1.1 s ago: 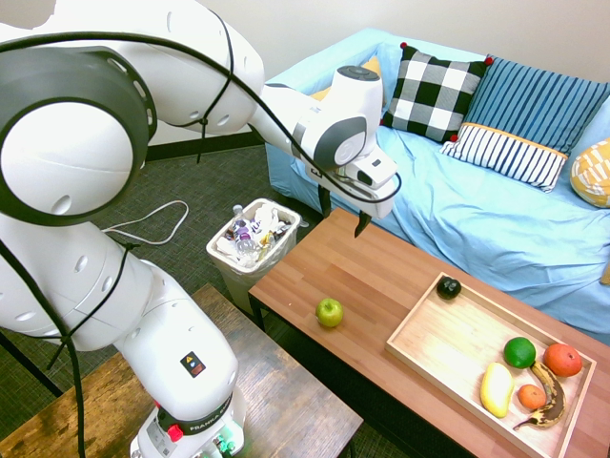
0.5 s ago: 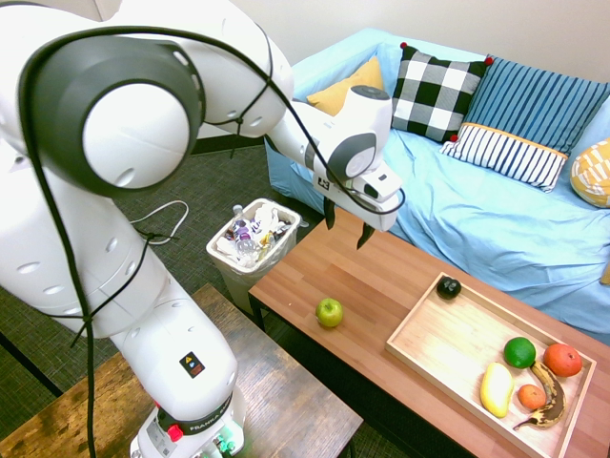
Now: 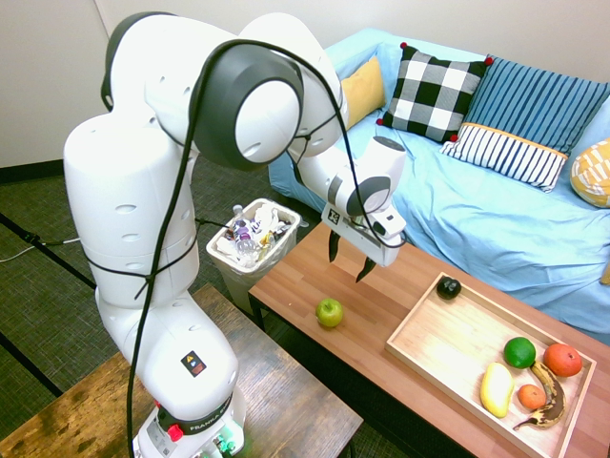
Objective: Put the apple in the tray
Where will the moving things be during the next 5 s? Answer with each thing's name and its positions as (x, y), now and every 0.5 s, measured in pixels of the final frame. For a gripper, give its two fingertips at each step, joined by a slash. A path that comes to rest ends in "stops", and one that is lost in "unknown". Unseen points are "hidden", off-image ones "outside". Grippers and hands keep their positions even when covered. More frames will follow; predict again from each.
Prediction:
green apple: (330, 313) (330, 313) (330, 313) (329, 313) (364, 301) (402, 289) (439, 302) (469, 319) (467, 330) stops
gripper: (359, 278)/(336, 259) (350, 308)/(327, 290) (343, 321)/(320, 303) (341, 320)/(319, 302) (351, 303)/(333, 289) (406, 290)/(386, 273) (462, 313)/(442, 293) (479, 330)/(460, 311) (476, 340)/(458, 320) (476, 340)/(457, 321) (498, 329)/(473, 304)

